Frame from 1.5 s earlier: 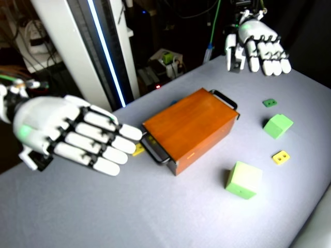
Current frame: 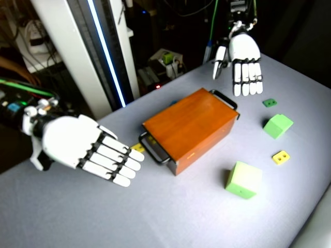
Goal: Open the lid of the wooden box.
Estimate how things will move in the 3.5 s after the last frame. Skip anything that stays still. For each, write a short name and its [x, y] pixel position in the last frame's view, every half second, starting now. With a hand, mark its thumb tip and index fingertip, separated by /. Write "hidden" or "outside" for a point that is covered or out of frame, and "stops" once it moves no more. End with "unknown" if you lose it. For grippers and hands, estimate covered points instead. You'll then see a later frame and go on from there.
wooden box lid with black handles: [190, 125] [190, 125] [190, 125] [190, 125] [192, 123] [210, 127] [230, 147] [229, 165]
left white robot hand: [117, 139]/[143, 158] [122, 142]/[148, 160] [125, 143]/[151, 160] [127, 142]/[154, 160] [129, 138]/[156, 156] [133, 134]/[161, 153] [135, 138]/[162, 157] [134, 140]/[160, 159]
right white robot hand: [214, 79]/[237, 96] [209, 82]/[230, 100] [207, 84]/[226, 102] [205, 86]/[223, 103] [206, 83]/[225, 99] [213, 80]/[236, 93] [223, 82]/[250, 91] [227, 82]/[256, 88]

